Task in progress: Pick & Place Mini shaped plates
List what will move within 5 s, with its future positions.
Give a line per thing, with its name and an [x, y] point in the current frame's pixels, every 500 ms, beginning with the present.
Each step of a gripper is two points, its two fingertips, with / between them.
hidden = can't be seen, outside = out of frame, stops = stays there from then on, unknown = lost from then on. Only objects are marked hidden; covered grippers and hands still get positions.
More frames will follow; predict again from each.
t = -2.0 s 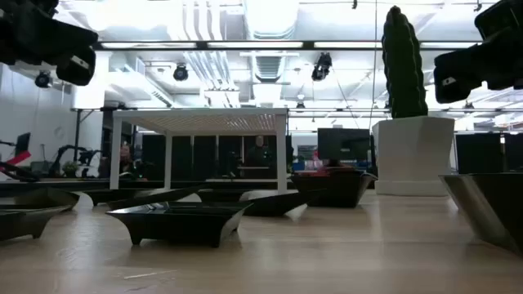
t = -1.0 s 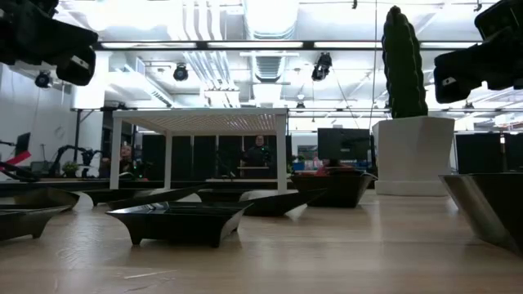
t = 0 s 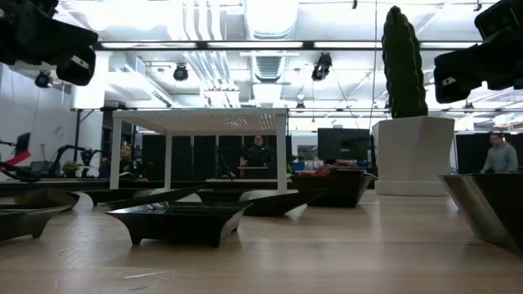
robot's right gripper: [436, 59]/[436, 59] [436, 59]/[436, 59] [427, 53]/[427, 53] [427, 40]/[427, 40] [425, 32]/[420, 41] [459, 24]/[451, 47] outside outside outside [518, 188]/[518, 188] [420, 84]/[420, 84]

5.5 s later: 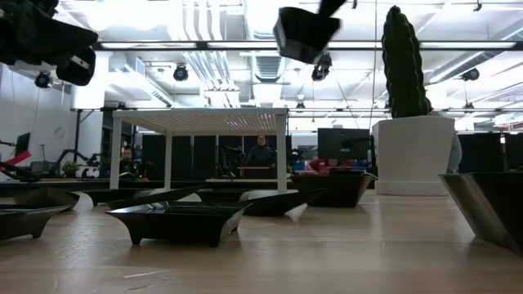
black square mini bowl: [305, 34] [289, 53] [273, 72] [264, 88] [260, 104] [261, 106] [262, 109] stops
robot's right gripper: [315, 24]/[315, 24] [286, 35]/[286, 35] [271, 65]/[271, 65] [266, 96]/[266, 96] [263, 100]/[263, 100] [265, 102]/[265, 102] [258, 91]/[259, 89] [260, 56]/[261, 55] [274, 42]/[274, 42] [329, 40]/[329, 40] [422, 39]/[422, 39]

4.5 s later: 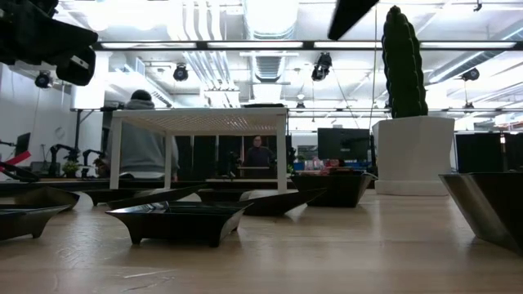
black square mini bowl: hidden hidden hidden hidden hidden hidden hidden hidden hidden [513, 101] [394, 63]
robot's right gripper: [329, 40]/[329, 40] [422, 39]/[422, 39] outside outside outside outside outside outside outside outside [396, 48]/[396, 48]

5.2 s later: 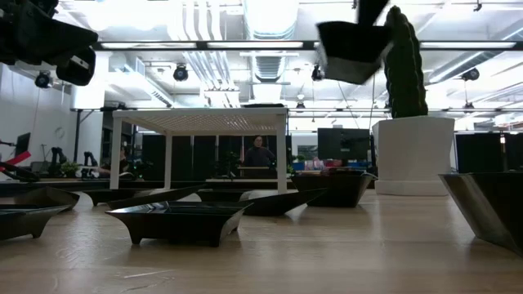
black square mini bowl: [354, 51] [321, 55] [302, 62] [278, 63] [270, 70] [266, 80] [264, 90] [265, 96] [264, 103] [262, 110] [262, 110]
robot's right gripper: [356, 41]/[356, 41] [315, 47]/[315, 47] [308, 61]/[308, 61] [278, 62]/[278, 62] [272, 69]/[272, 69] [266, 83]/[266, 83] [265, 88]/[265, 88] [267, 94]/[267, 94] [265, 95]/[266, 95] [257, 74]/[259, 72] [262, 56]/[263, 56]

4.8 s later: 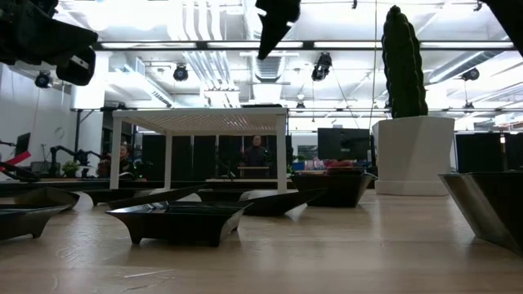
black square mini bowl: [507, 211] [507, 211] [507, 211] [507, 211] [507, 211] [507, 211] [507, 211] [507, 211] [507, 211] [506, 211] [495, 190]
robot's right gripper: [259, 58]/[261, 57] [263, 43]/[263, 43] [300, 29]/[300, 29] outside [453, 8]/[453, 8] [513, 17]/[513, 17] outside outside outside outside outside

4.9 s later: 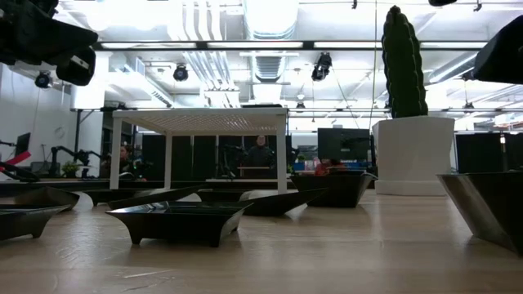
black square mini bowl: [504, 211] [460, 105] [352, 31] [288, 32] [283, 51] [297, 40] [296, 54] [282, 62] [269, 65] [264, 76] [264, 90]
robot's right gripper: outside outside outside [285, 17]/[285, 17] [284, 47]/[284, 47] [305, 31]/[305, 31] [300, 51]/[300, 51] [284, 62]/[284, 62] [273, 60]/[273, 60] [260, 64]/[260, 64] [262, 88]/[262, 88]

